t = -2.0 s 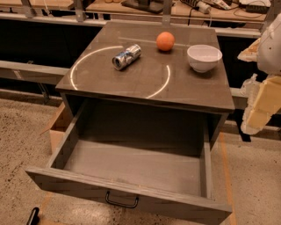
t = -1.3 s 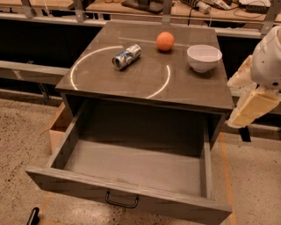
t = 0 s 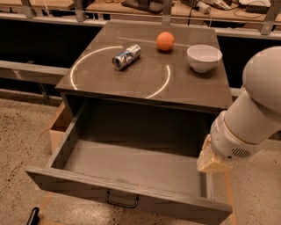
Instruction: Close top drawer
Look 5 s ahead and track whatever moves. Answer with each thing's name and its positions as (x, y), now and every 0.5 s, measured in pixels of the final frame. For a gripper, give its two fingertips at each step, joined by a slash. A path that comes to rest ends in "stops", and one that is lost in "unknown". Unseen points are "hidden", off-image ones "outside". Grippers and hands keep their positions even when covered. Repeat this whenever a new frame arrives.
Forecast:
gray top drawer: (133, 157) (133, 157) (133, 157) (133, 157) (133, 157) (133, 157) (133, 157) (133, 157) (134, 154) (136, 147) (137, 142)
robot gripper with yellow fingers: (198, 163)/(200, 170) (193, 187)/(195, 194) (186, 192)/(188, 199) (182, 200)/(184, 207) (178, 207)/(180, 214) (178, 213)/(179, 220) (176, 214)/(178, 221) (174, 213)/(176, 220) (172, 207)/(173, 214) (169, 190)/(171, 196) (168, 180)/(169, 186)

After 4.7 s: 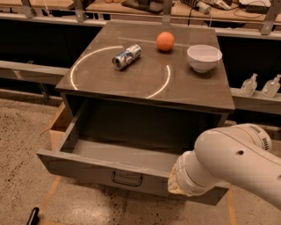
gray top drawer: (136, 145) (137, 141) (137, 138) (138, 136) (138, 136) (138, 136) (138, 136) (138, 134) (140, 128) (142, 121) (143, 117)
robot gripper with yellow fingers: (169, 184)/(170, 190) (168, 178)/(169, 184) (167, 172)/(168, 179) (166, 169)/(167, 175) (165, 168)/(166, 174) (164, 172)/(165, 178) (162, 174)/(162, 179) (159, 168)/(160, 174) (156, 157)/(157, 163) (155, 146)/(156, 152) (157, 141)/(158, 147)

